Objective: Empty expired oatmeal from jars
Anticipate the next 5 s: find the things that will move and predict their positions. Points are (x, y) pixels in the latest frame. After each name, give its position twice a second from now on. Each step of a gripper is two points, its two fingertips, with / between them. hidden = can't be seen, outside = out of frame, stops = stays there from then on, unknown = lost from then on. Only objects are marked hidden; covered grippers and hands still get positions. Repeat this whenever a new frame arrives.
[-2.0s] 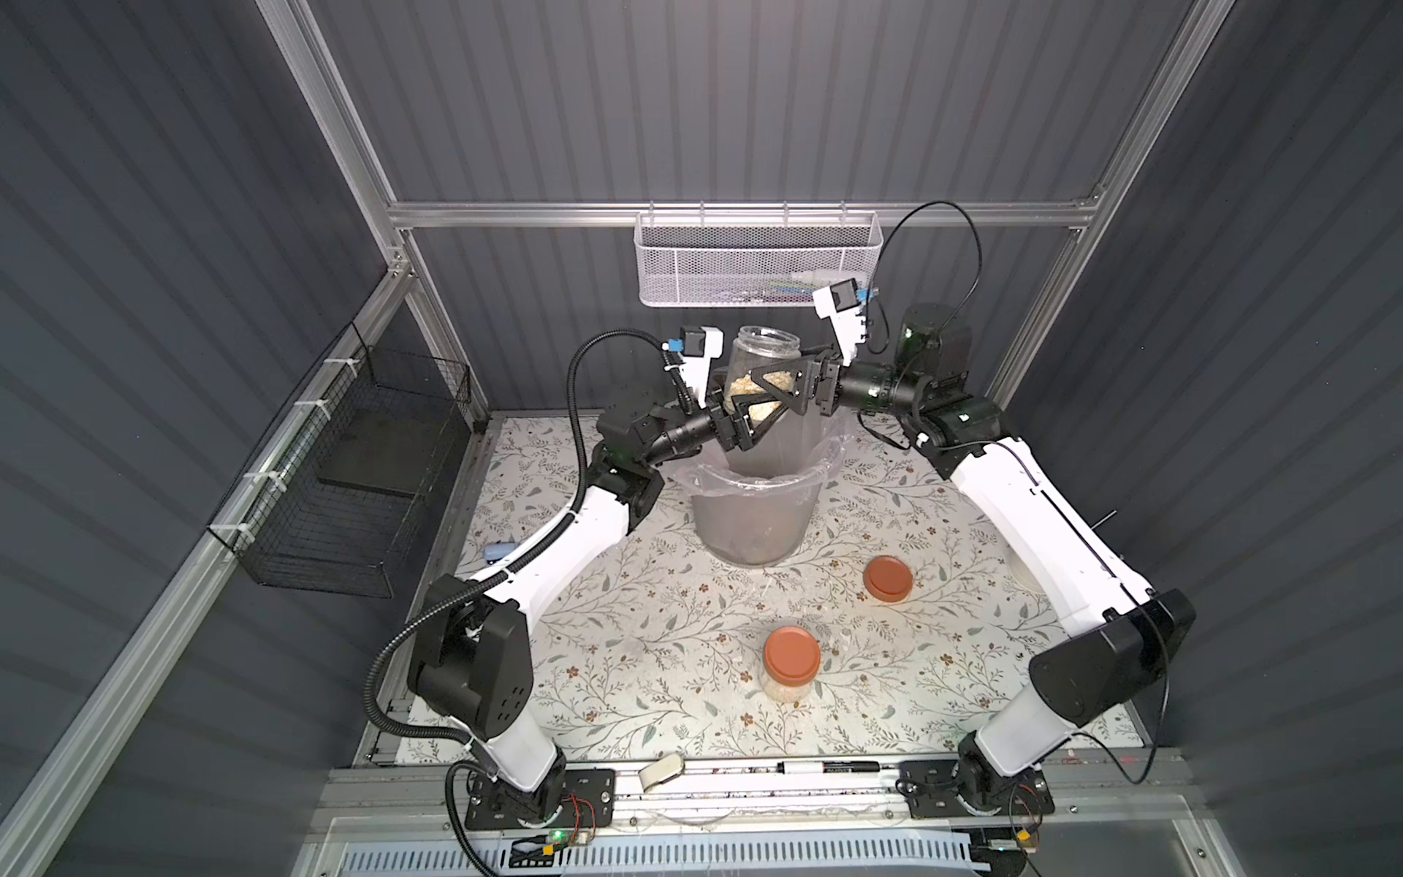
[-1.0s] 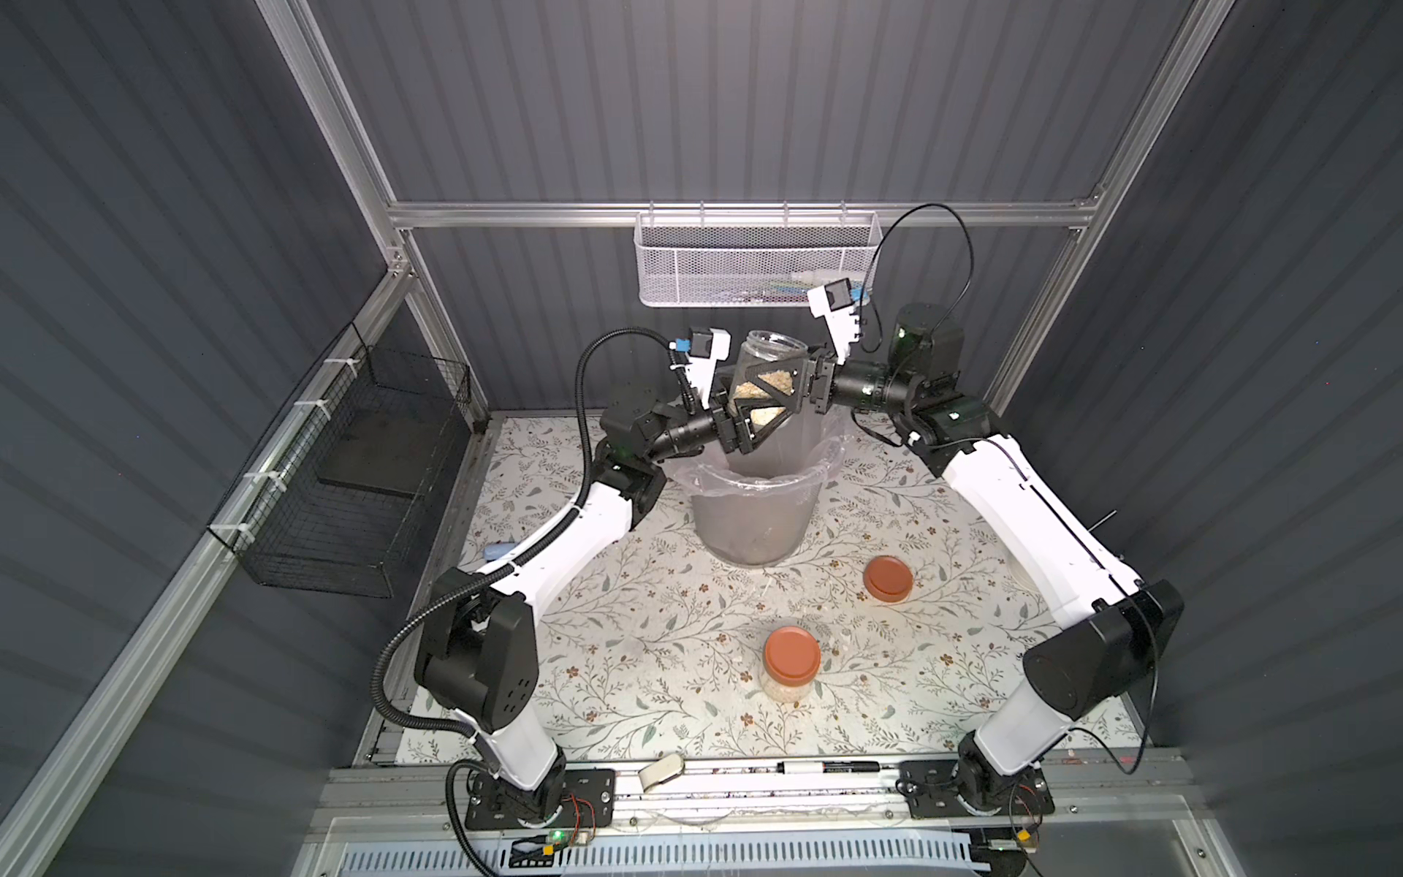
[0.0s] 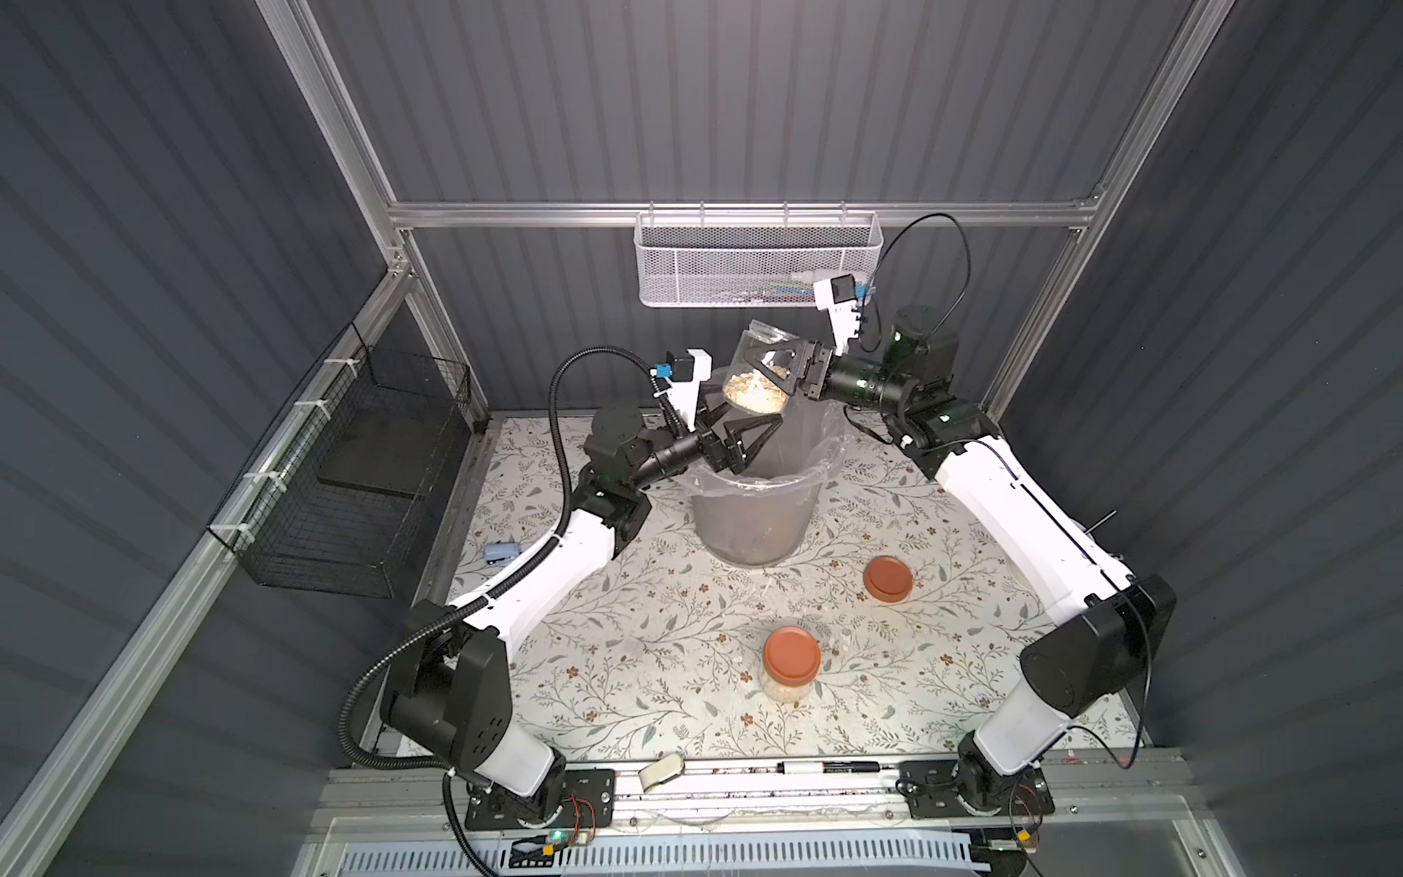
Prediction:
clear oatmeal jar: (765, 368) (768, 360) (764, 360) (756, 365) (755, 363) (751, 365) (743, 375) (734, 384) (730, 392) (730, 401) (743, 360)
left gripper: (783, 419)/(750, 397) (774, 415)/(739, 390) (769, 410)/(732, 385) (769, 404)/(732, 382) (768, 399)/(731, 379) (766, 399)/(729, 380) (763, 405)/(725, 387) (761, 410)/(721, 395) (756, 419)/(715, 401) (754, 428)/(715, 408) (765, 386)/(726, 362)
right gripper: (754, 364)/(767, 349) (760, 352)/(773, 336) (758, 350)/(771, 335) (749, 358)/(762, 343) (748, 355)/(760, 340) (745, 357)/(756, 341) (737, 366)/(750, 350) (730, 375)/(743, 360) (741, 366)/(758, 353) (769, 364)/(789, 349) (813, 351)/(831, 333)

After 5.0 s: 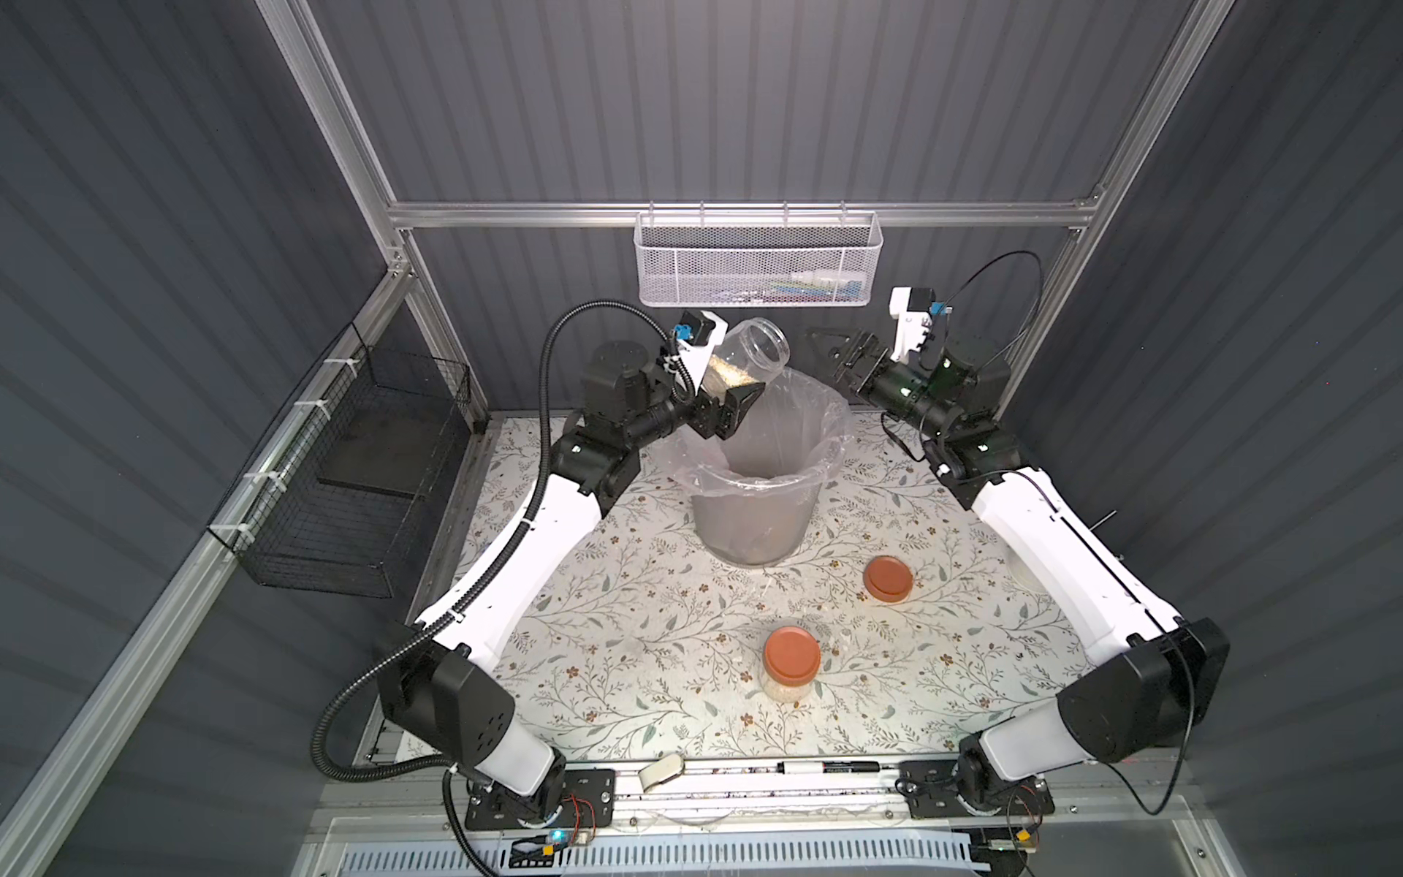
clear oatmeal jar: (743, 360) (742, 386) (741, 413) (746, 431) (744, 440) (740, 453) (739, 465) (732, 460) (737, 480) stops
left gripper: (765, 386)/(726, 362) (755, 412)/(727, 386) (745, 439)/(729, 409) (745, 456)/(737, 425) (741, 462)/(736, 432) (734, 474)/(732, 445) (730, 487)/(732, 456) (721, 480)/(726, 449) (721, 502)/(734, 471) (716, 497)/(728, 466) (712, 496)/(723, 466)
right gripper: (813, 351)/(831, 333) (819, 362)/(833, 345) (824, 373)/(834, 357) (809, 389)/(817, 374) (812, 393)/(819, 379) (813, 405)/(818, 393) (798, 414)/(802, 403) (791, 419)/(789, 406) stops

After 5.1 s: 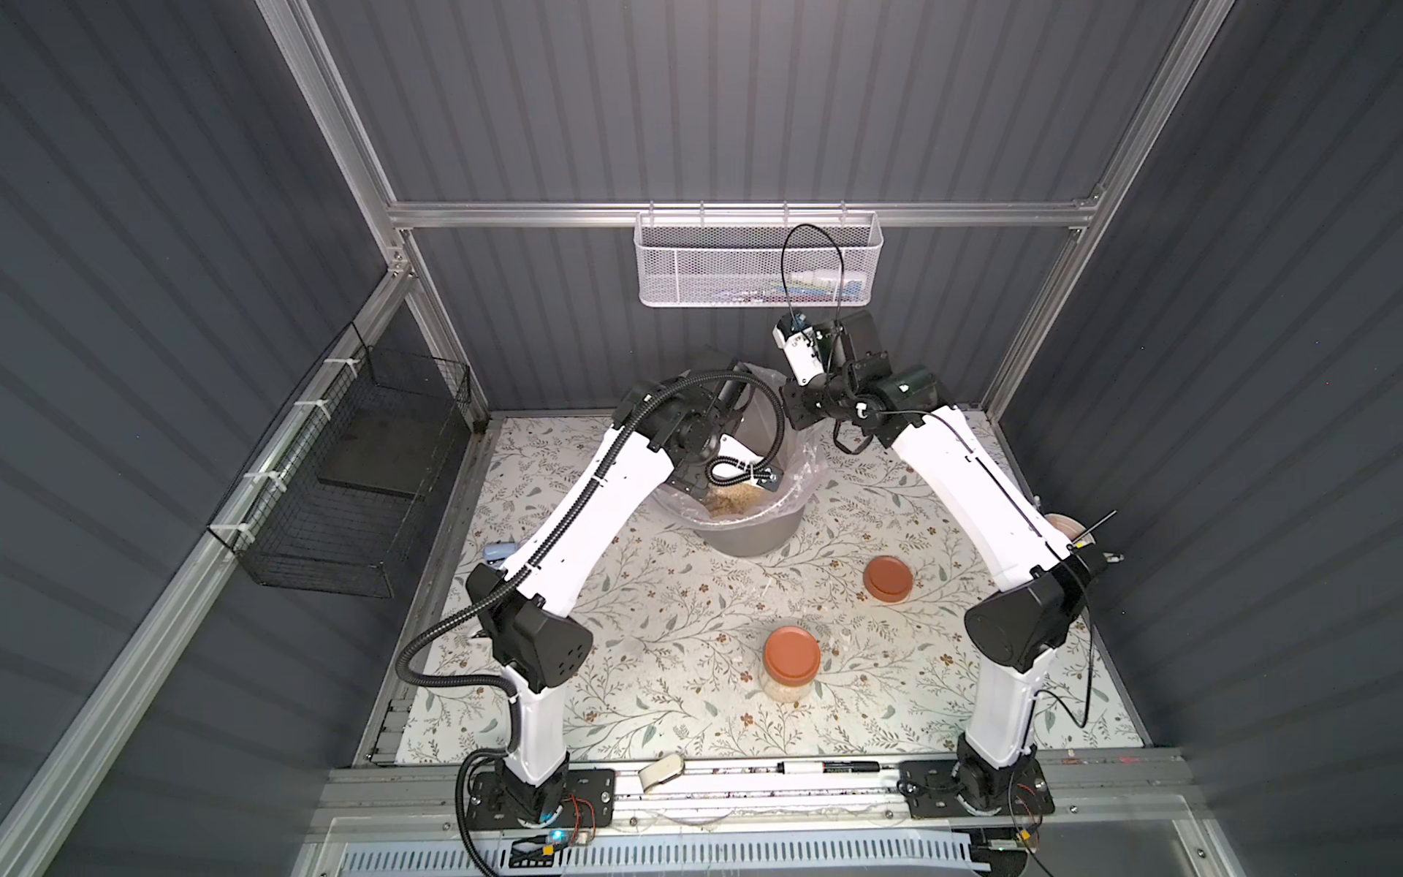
clear oatmeal jar: (728, 478) (721, 471) (726, 471) (725, 465) (736, 463) (721, 456) (708, 446) (696, 435) (714, 431) (684, 423) (705, 425)
left gripper: (712, 498)/(723, 467) (706, 489)/(717, 458) (710, 491)/(721, 460) (712, 485)/(718, 454) (729, 485)/(729, 454) (715, 478)/(715, 447) (702, 468)/(699, 438) (691, 458)/(683, 428) (712, 455)/(701, 423) (684, 449)/(672, 417) (702, 452)/(690, 419)

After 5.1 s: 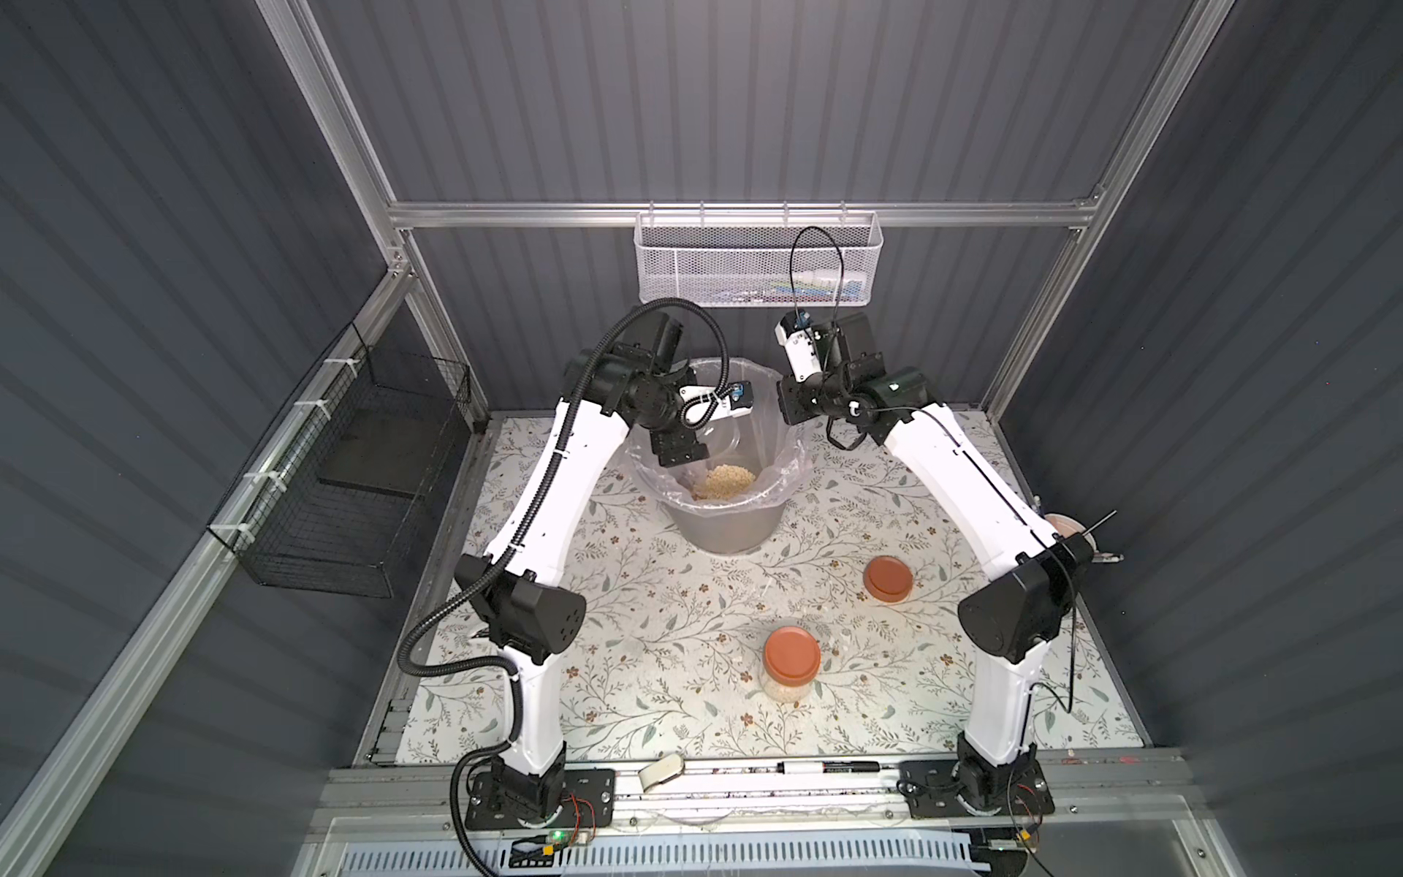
clear oatmeal jar: (719, 428) (688, 417) (684, 406) (673, 412) (705, 438) (723, 462) (728, 470) (726, 467) (707, 438) (709, 455) (705, 471)
left gripper: (715, 454)/(704, 421) (684, 438)/(671, 408) (684, 425)/(666, 397) (675, 436)/(658, 408) (704, 465)/(694, 433) (718, 488)/(716, 455) (723, 495)/(721, 462) (721, 493)/(717, 460) (704, 463)/(692, 432) (713, 474)/(701, 443) (713, 488)/(708, 456)

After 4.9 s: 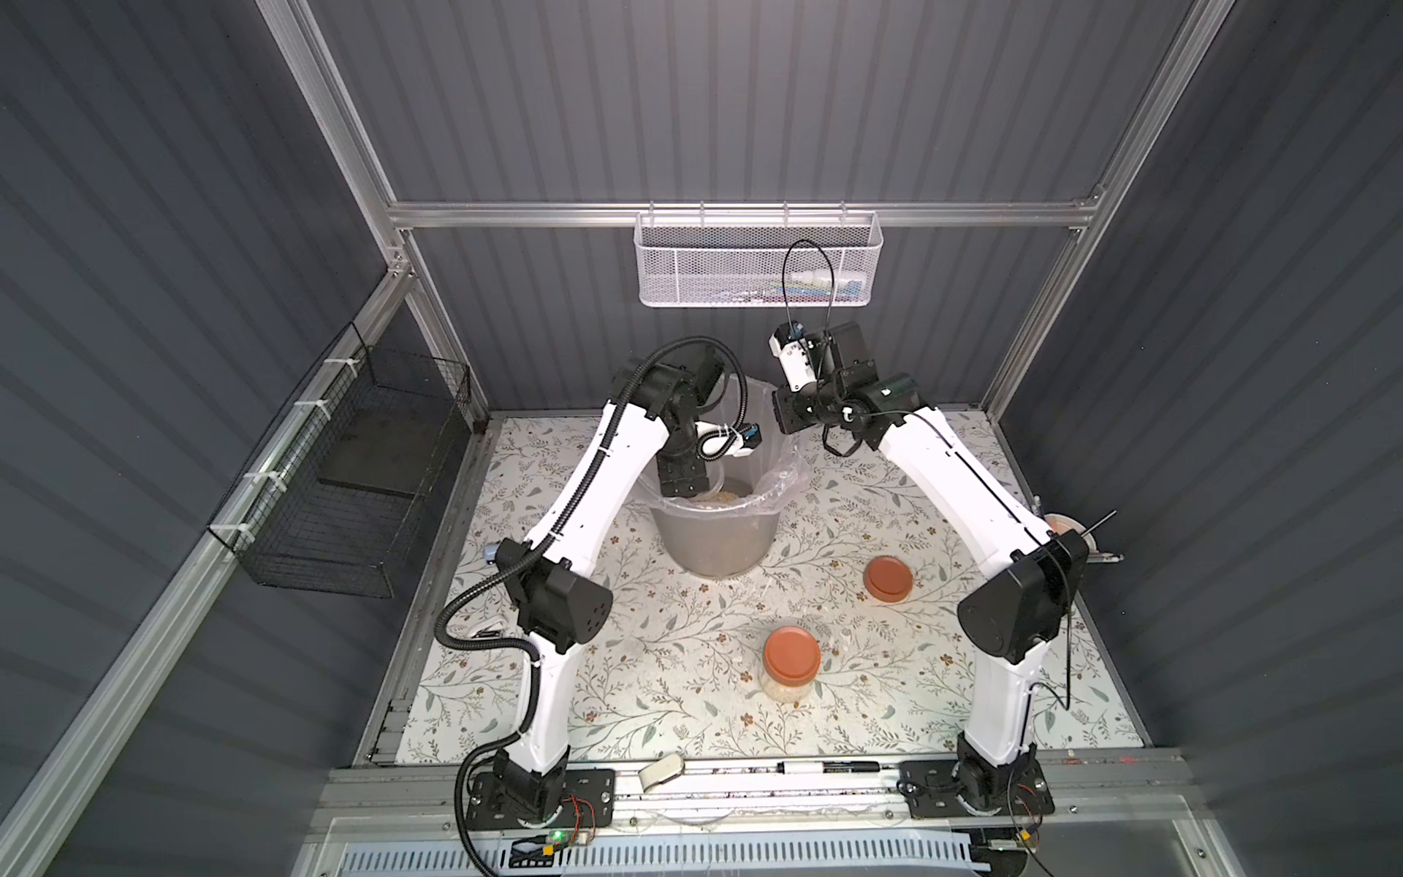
clear oatmeal jar: (704, 469) (709, 477) (708, 483) (702, 489) (682, 476) (688, 476) (684, 460) (697, 440) (676, 418) (658, 400) (647, 360)
left gripper: (715, 487)/(708, 454) (707, 494)/(708, 463) (703, 501)/(709, 471) (695, 511)/(702, 480) (675, 497)/(676, 465) (683, 500)/(682, 467) (678, 484)/(674, 451) (695, 464)/(685, 432) (686, 443)/(666, 413) (673, 427)/(642, 401) (662, 392)/(631, 379)

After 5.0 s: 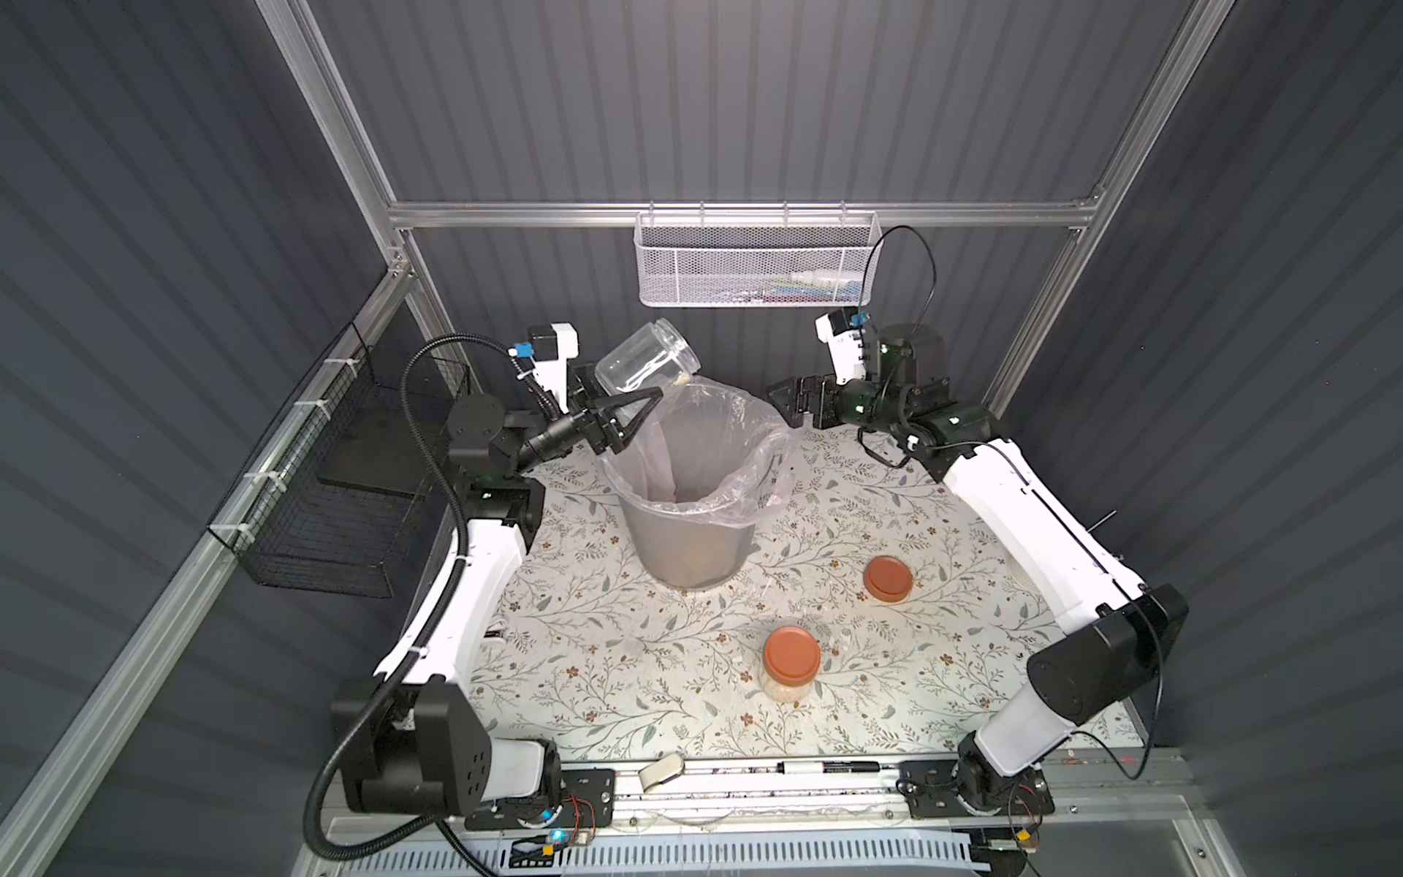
clear oatmeal jar: (647, 360) (639, 361) (656, 367) (673, 373) (675, 373) (689, 376) (753, 374) (890, 425) (886, 482) (881, 482) (868, 501)
left gripper: (662, 392)/(631, 379) (647, 391)/(622, 377) (663, 399)/(637, 385) (680, 408)/(654, 392) (682, 408)/(655, 392) (686, 407)/(652, 390) (662, 414)/(624, 386) (599, 454)/(601, 408) (588, 500)/(581, 449) (588, 511)/(581, 460) (588, 518)/(581, 470)
right gripper: (769, 399)/(767, 386) (744, 393)/(746, 378) (708, 388)/(719, 373) (676, 384)/(695, 368) (667, 384)/(687, 368) (671, 381)/(692, 365) (727, 381)/(740, 365) (864, 445)/(868, 423) (864, 498)/(868, 478) (857, 498)/(864, 478) (844, 514)/(853, 493)

